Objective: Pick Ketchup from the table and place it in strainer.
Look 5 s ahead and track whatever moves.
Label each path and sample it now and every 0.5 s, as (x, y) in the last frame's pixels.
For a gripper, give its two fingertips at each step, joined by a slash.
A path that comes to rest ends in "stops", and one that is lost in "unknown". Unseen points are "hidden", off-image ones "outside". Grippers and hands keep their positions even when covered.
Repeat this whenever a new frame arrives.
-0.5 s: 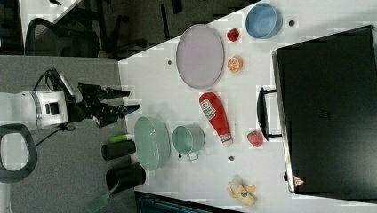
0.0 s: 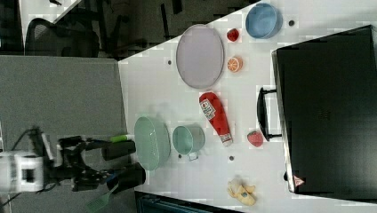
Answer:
red ketchup bottle: (216, 116) (216, 116) (216, 116) (216, 116) (216, 116) (214, 118) (212, 119) (195, 121) (160, 123) (127, 126) (134, 131)
black robot gripper: (112, 143)/(122, 171) (140, 133)/(145, 152) (168, 122)/(168, 132) (196, 112)/(191, 113) (214, 111)/(208, 112) (216, 117)/(209, 117) (219, 122)/(211, 121) (204, 127)/(196, 125) (168, 129)/(161, 129) (133, 132)/(127, 134) (137, 137)/(132, 137)

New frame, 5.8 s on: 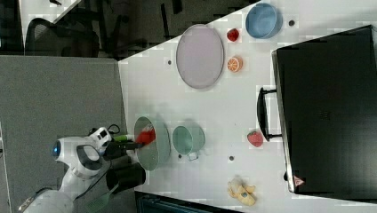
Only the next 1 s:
black robot gripper: (142, 145)/(138, 143) (136, 139)/(128, 134) (130, 132)/(118, 125)

